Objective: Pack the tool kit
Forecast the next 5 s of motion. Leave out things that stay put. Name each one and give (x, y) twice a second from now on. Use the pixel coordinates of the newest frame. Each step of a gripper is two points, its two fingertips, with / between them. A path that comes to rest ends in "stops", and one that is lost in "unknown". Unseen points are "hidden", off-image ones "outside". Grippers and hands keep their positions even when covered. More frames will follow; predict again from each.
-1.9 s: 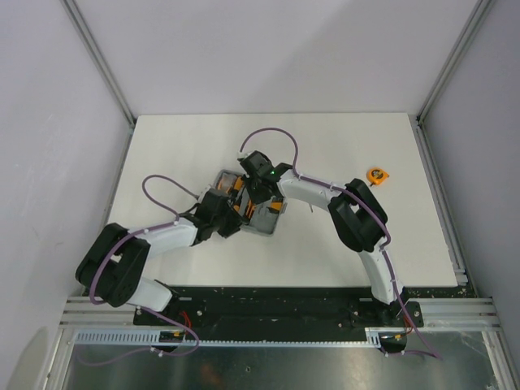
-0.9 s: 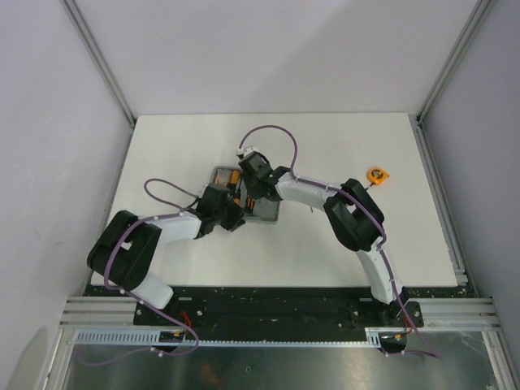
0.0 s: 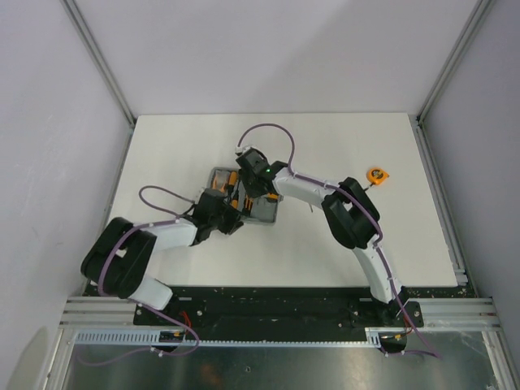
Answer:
grey tool case: (242, 196) (242, 197) (241, 197) (241, 197) (241, 197) (241, 197) (240, 197) (240, 197) (239, 199) (234, 206) (233, 206)
robot's left gripper: (243, 222)/(247, 217) (227, 215)/(237, 207) (211, 207)/(219, 201) (210, 212)/(217, 207) (207, 209)/(217, 202) (194, 211)/(209, 199) (191, 217)/(207, 203) (188, 221)/(205, 207) (189, 224)/(206, 209) (192, 220)/(208, 206) (192, 220)/(208, 205)
robot's right gripper: (251, 195)/(256, 193) (254, 194)/(261, 192) (244, 208)/(247, 207) (244, 212)/(245, 211) (233, 185)/(240, 181) (243, 205)/(252, 191) (244, 202)/(249, 187) (246, 203)/(250, 189) (244, 208)/(248, 195) (239, 218)/(244, 206) (239, 218)/(247, 208)

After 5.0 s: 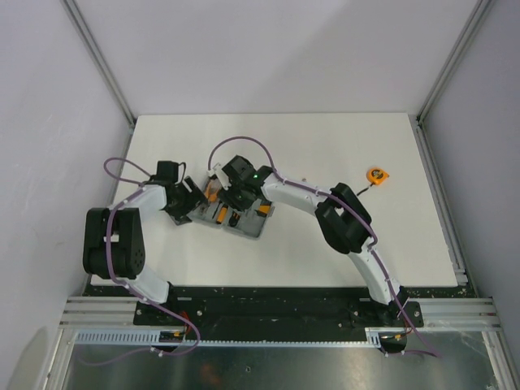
thin clear tester screwdriver: (308, 196) (308, 196) (308, 196) (308, 196) (308, 196) (308, 195) (309, 195) (308, 194) (308, 194) (306, 201) (301, 206)
robot's left gripper: (191, 220)/(208, 205) (191, 218)/(207, 204) (190, 217)/(207, 203) (188, 210)/(205, 195) (180, 204)/(199, 190) (171, 202)/(190, 187) (163, 202)/(179, 185) (159, 208)/(173, 189) (165, 204)/(170, 197) (177, 205)/(177, 204) (192, 207)/(192, 207)
robot's right gripper: (239, 218)/(246, 208) (237, 218)/(245, 208) (235, 211)/(247, 200) (235, 187)/(257, 174) (292, 181)/(313, 182) (292, 178)/(313, 178) (278, 186)/(296, 184) (277, 195)/(296, 193) (298, 182)/(316, 184) (308, 193)/(317, 195) (301, 205)/(311, 207)

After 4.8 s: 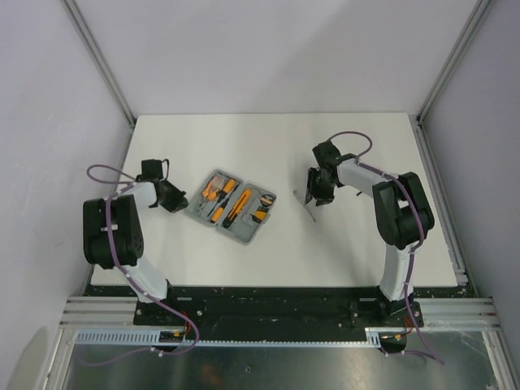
grey tool case: (231, 206) (241, 206) stops
thin clear tester screwdriver: (305, 206) (296, 208) (295, 208) (295, 208) (294, 206) (284, 194) (270, 192) (261, 199) (259, 203) stops
robot's left gripper: (188, 205)/(188, 205) (200, 216)/(200, 215) (188, 221)/(199, 209) (182, 217)/(194, 203) stops
robot's right gripper: (306, 202)/(316, 204) (301, 202)/(312, 204) (294, 197)/(308, 201) (294, 196)/(304, 200) (296, 195)/(299, 196) (283, 182)/(285, 182) (268, 171)/(271, 170) (260, 187)/(263, 187) (261, 195)/(263, 196) (259, 193)/(262, 193) (262, 190)/(265, 190)

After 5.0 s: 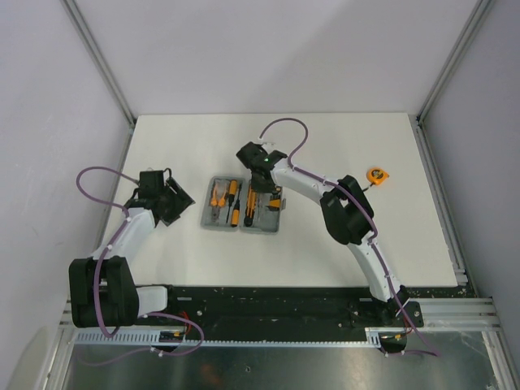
robot's left gripper: (179, 215)/(192, 202) (180, 215)/(193, 202) (180, 214)/(193, 201) (183, 211)/(196, 200) (232, 202)/(233, 202) (255, 208)/(255, 208) (254, 213)/(254, 213) stops
robot's right gripper: (262, 190)/(265, 190) (261, 191)/(264, 191) (258, 192)/(264, 192) (261, 195)/(261, 195) (260, 196)/(260, 196) (257, 197)/(257, 197) (257, 197)/(257, 197) (257, 197)/(257, 197) (256, 197)/(256, 197) (258, 196)/(258, 196) (260, 195)/(260, 195)

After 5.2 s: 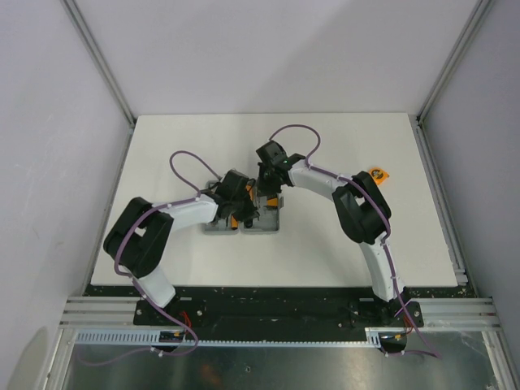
robot's left gripper: (257, 216)/(257, 216) (259, 218)/(259, 218) (265, 216)/(265, 216) (261, 218)/(262, 217) (252, 211)/(260, 205) (253, 194)/(256, 192) (253, 198)/(256, 197) (254, 196)/(254, 196) (255, 193)/(255, 193) stops
robot's right gripper: (260, 195)/(260, 195) (261, 195)/(261, 195) (264, 194)/(264, 194) (266, 186)/(270, 186) (273, 181)/(278, 181) (265, 207)/(267, 206) (255, 219)/(256, 219) (257, 220)/(257, 220) (268, 211)/(269, 211) (265, 210)/(266, 210) (256, 213)/(256, 213)

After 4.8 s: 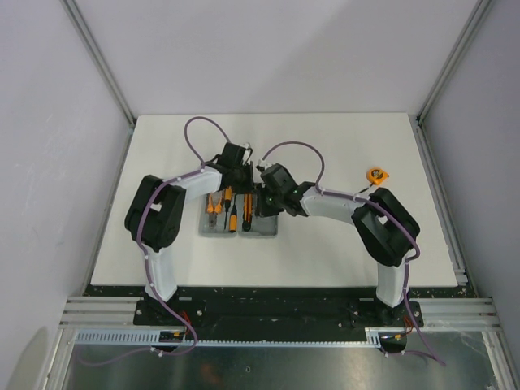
robot's left gripper: (255, 191)/(255, 191) (255, 191)/(255, 191) (255, 191)/(255, 191) (255, 191)/(255, 191) (255, 191)/(255, 191) (255, 191)/(255, 191) (254, 191)/(254, 191) (253, 191)/(253, 191) (250, 186)/(251, 186) (226, 203)/(241, 199) (221, 222)/(237, 217)
robot's right gripper: (257, 213)/(257, 213) (258, 215)/(258, 215) (257, 212)/(257, 212) (263, 197)/(263, 197) (255, 204)/(256, 204) (254, 213)/(254, 213) (251, 214)/(251, 214) (252, 211)/(252, 211) (259, 193)/(261, 193) (249, 188)/(252, 187) (255, 188)/(258, 187)

